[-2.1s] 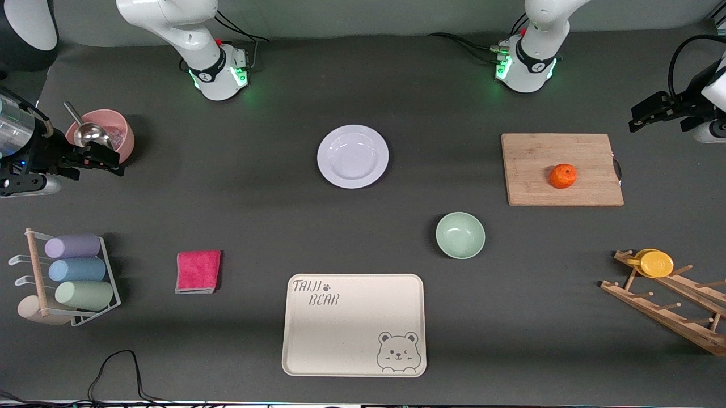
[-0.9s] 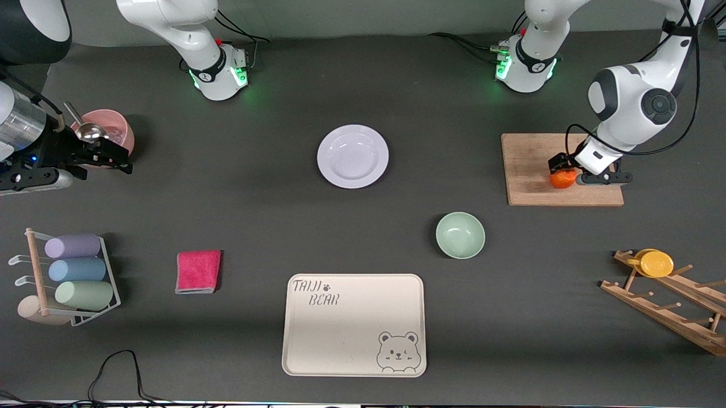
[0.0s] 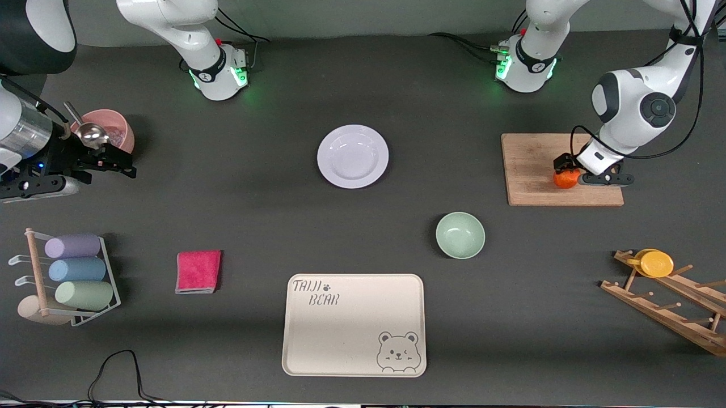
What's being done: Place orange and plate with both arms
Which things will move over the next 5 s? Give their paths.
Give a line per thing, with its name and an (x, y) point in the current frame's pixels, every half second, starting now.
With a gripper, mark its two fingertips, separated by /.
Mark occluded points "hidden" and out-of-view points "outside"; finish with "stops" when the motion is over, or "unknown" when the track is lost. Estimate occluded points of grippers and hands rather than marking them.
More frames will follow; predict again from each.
orange: (566, 177) (567, 178) (522, 177) (461, 166) (400, 155) (348, 146) (354, 155) hidden hidden (354, 155) (354, 155)
robot's left gripper: (558, 172)/(588, 173) (558, 174)/(580, 175) (515, 175)/(539, 172) (409, 149)/(432, 143) (349, 142)/(372, 136) (330, 141)/(351, 135) (340, 153)/(360, 148) (343, 169)/(374, 159) (474, 212)/(511, 203) (608, 180)/(651, 176) (615, 153)/(662, 148)
robot's right gripper: (92, 180)/(133, 174) (92, 180)/(133, 175) (94, 181)/(135, 176) (101, 188)/(141, 182) (135, 196)/(173, 188) (192, 173)/(216, 163) (221, 197)/(234, 185) (254, 195)/(262, 185) (280, 182)/(286, 169) (297, 177)/(303, 162) (312, 176)/(319, 161)

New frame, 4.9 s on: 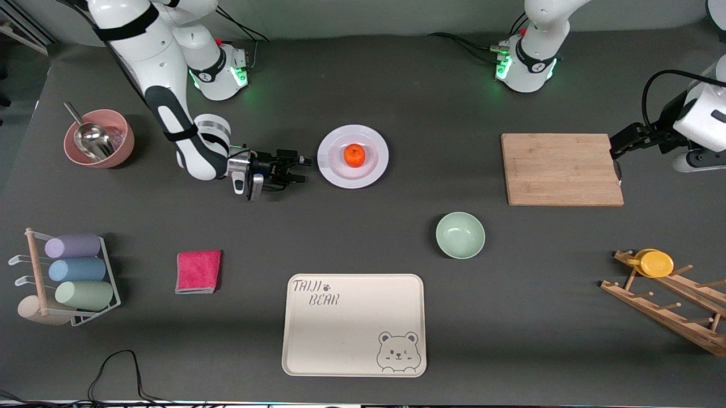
orange: (354, 155) (354, 155) (354, 155) (356, 155) (356, 156) (349, 171) (338, 211) (343, 287) (345, 319) (343, 327) (343, 329)
pale lavender plate: (353, 156) (353, 156) (353, 156) (355, 156) (355, 157) (348, 171) (338, 208) (344, 279) (346, 308) (345, 315) (345, 318)
robot's left gripper: (614, 156)/(660, 151) (615, 153)/(661, 148) (613, 152)/(659, 148) (610, 152)/(655, 149) (603, 152)/(648, 149) (598, 151)/(643, 149) (605, 149)/(649, 147) (622, 147)/(665, 144) (623, 146)/(667, 143) (627, 147)/(671, 144) (628, 151)/(671, 148)
robot's right gripper: (305, 178)/(311, 163) (324, 171)/(331, 157) (329, 169)/(334, 159) (333, 166)/(333, 165) (333, 169)/(334, 167) (322, 180)/(322, 179) (308, 222)/(308, 221) (312, 291)/(313, 291) (318, 318)/(319, 318) (316, 324)/(316, 324) (315, 325)/(318, 325)

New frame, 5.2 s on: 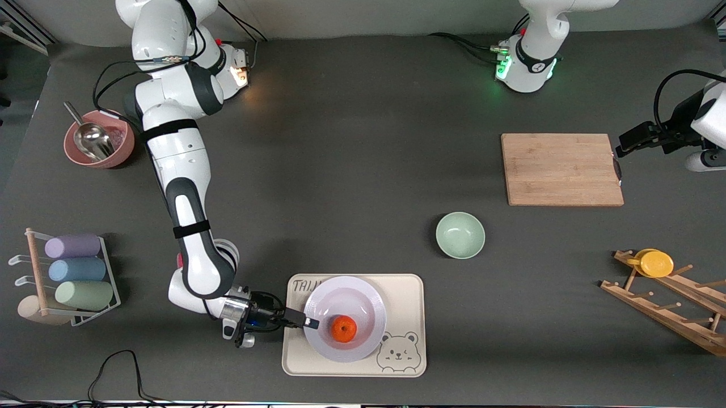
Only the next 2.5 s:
robot's right gripper: (312, 327)/(318, 325) (284, 329)/(301, 318) (240, 298)/(265, 282) (194, 272)/(226, 255) (148, 237)/(187, 219) (97, 203)/(140, 188)

